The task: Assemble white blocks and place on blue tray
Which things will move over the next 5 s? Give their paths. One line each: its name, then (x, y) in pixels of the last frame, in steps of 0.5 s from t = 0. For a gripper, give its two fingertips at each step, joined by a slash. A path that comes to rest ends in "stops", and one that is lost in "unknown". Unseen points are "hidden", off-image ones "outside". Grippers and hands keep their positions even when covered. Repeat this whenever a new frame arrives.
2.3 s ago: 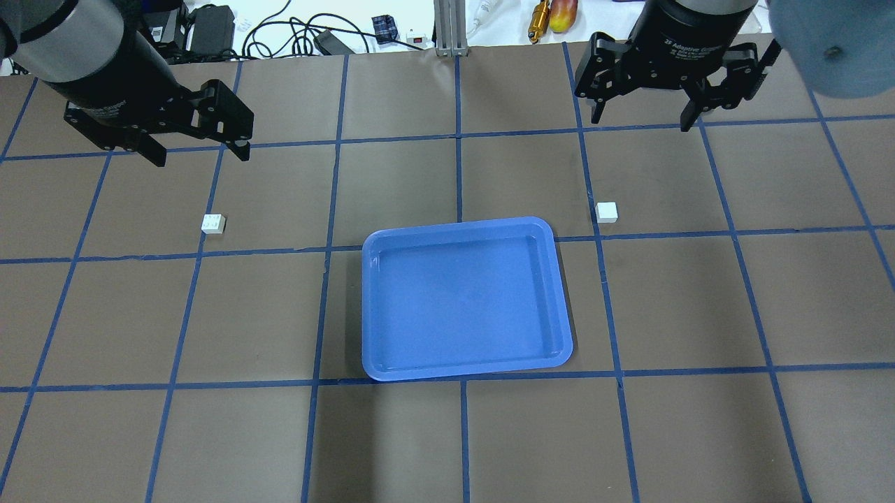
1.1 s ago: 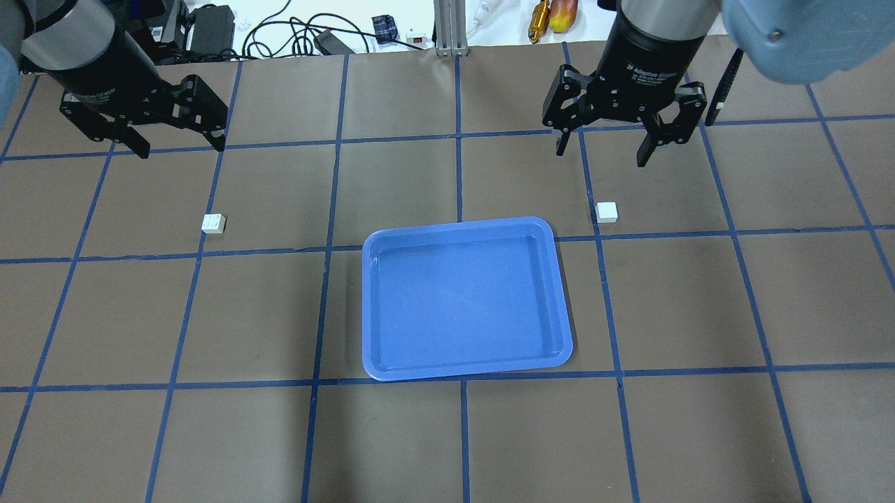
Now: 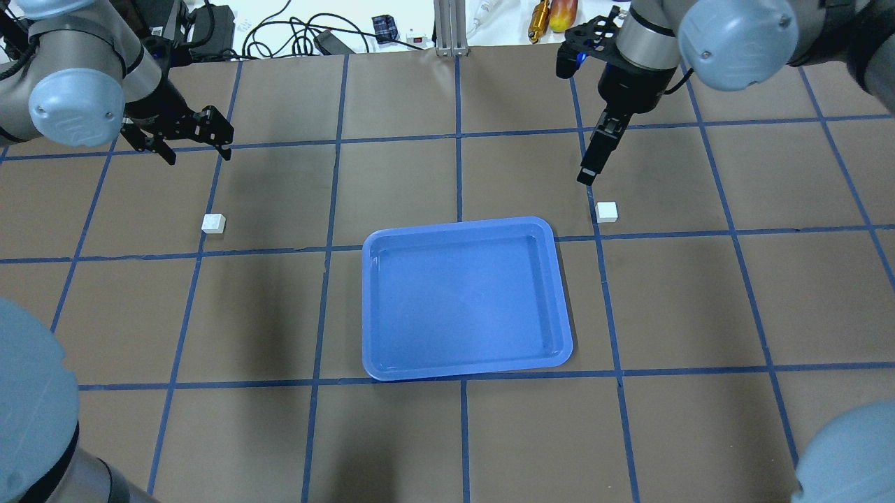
small white block: (213, 224) (213, 224) (213, 224) (213, 224) (213, 224) (229, 216) (258, 210) (361, 248) (414, 274) (440, 296) (444, 297)
robot's left gripper: (178, 173)/(226, 170) (193, 207)/(236, 207) (195, 225)/(235, 226) (202, 233)/(232, 233) (208, 231)/(224, 231) (214, 224)/(231, 223) (280, 223)/(299, 223) (362, 260)/(382, 261) (405, 282)/(425, 280) (433, 306)/(453, 302) (438, 307)/(458, 304)
robot's right gripper: (609, 179)/(619, 144) (663, 192)/(656, 152) (651, 222)/(647, 178) (630, 240)/(630, 196) (624, 241)/(623, 198) (618, 234)/(617, 192) (606, 233)/(602, 193) stops

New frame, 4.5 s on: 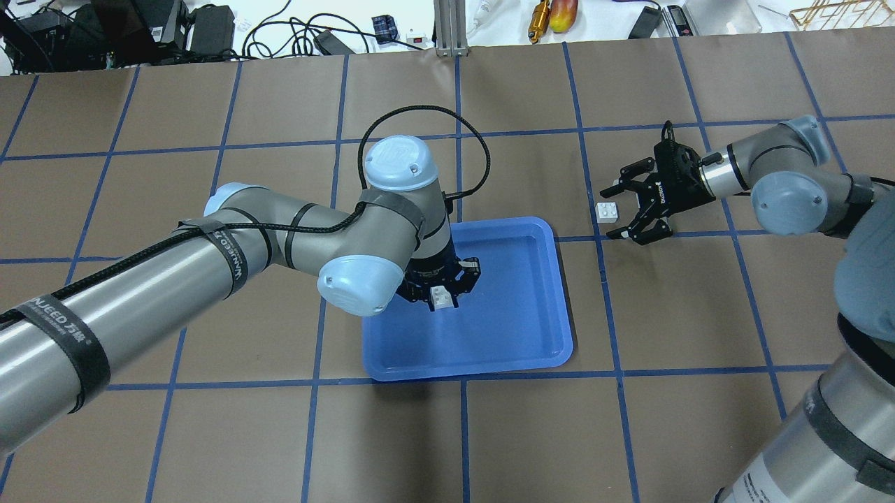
small white block: (607, 212) (607, 212) (608, 212) (602, 218) (577, 238) (551, 259) (507, 282) (492, 278) (478, 274) (473, 280) (476, 286)
robot's left gripper: (433, 306)/(453, 303) (438, 307)/(459, 303) (428, 304)/(471, 296) (411, 273)/(459, 260) (411, 282)/(426, 276) (437, 293)/(437, 293) (439, 300)/(439, 300) stops
robot's right gripper: (608, 234)/(603, 196) (608, 231)/(603, 198) (606, 227)/(603, 204) (604, 219)/(603, 203) (589, 232)/(587, 214) (545, 273)/(542, 254) (503, 293)/(499, 274) (469, 284)/(469, 266) (466, 283)/(467, 265) (468, 293)/(469, 276) (471, 296)/(473, 278)

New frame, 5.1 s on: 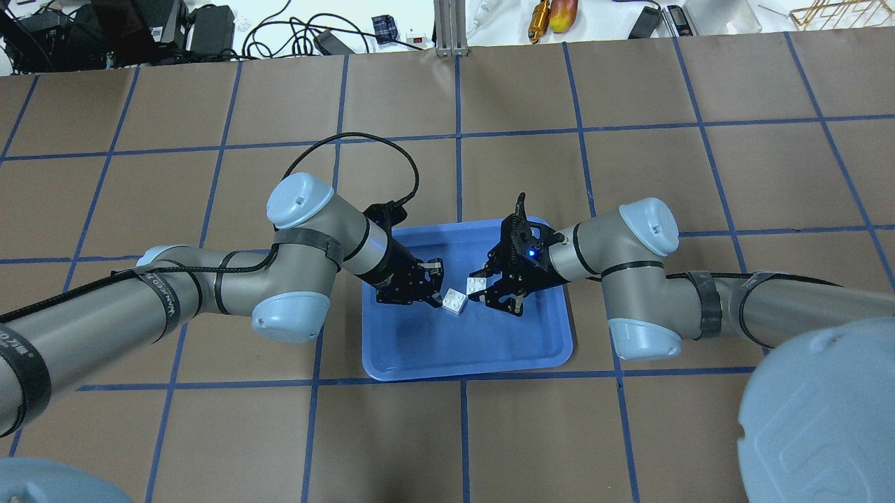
small white block: (477, 286) (477, 299) stops
robot's right gripper: (471, 296)/(473, 279) (472, 309)/(474, 290) (471, 313)/(473, 295) (469, 313)/(471, 295) (469, 313)/(471, 295) (469, 313)/(471, 294) (470, 322)/(474, 291) (471, 313)/(481, 269) (477, 270)/(490, 225) (489, 217)/(504, 174) (519, 156)/(545, 120)

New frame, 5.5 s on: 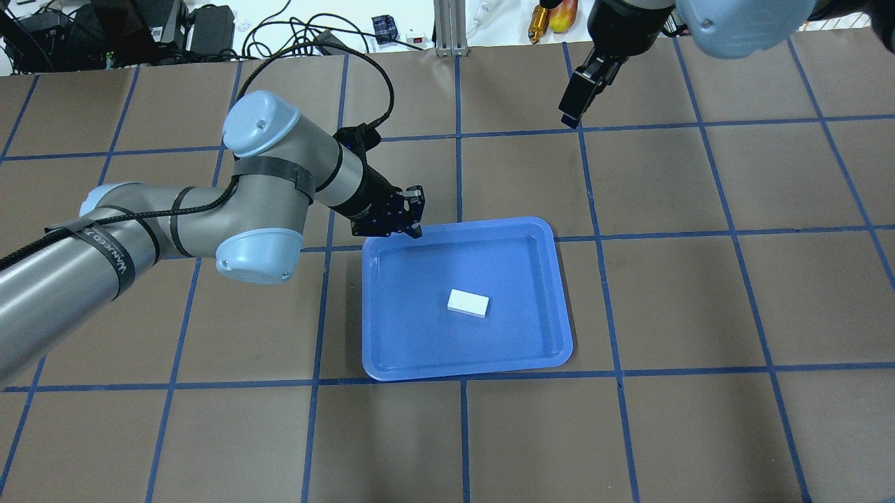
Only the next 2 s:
robot's left gripper: (418, 235)/(418, 235) (373, 218)/(373, 218) (319, 216)/(342, 216) (221, 175)/(290, 170) (179, 140)/(251, 133)
robot's right gripper: (568, 124)/(602, 85) (615, 116)/(678, 88) (633, 156)/(711, 139) (618, 166)/(697, 159) (613, 164)/(691, 159)

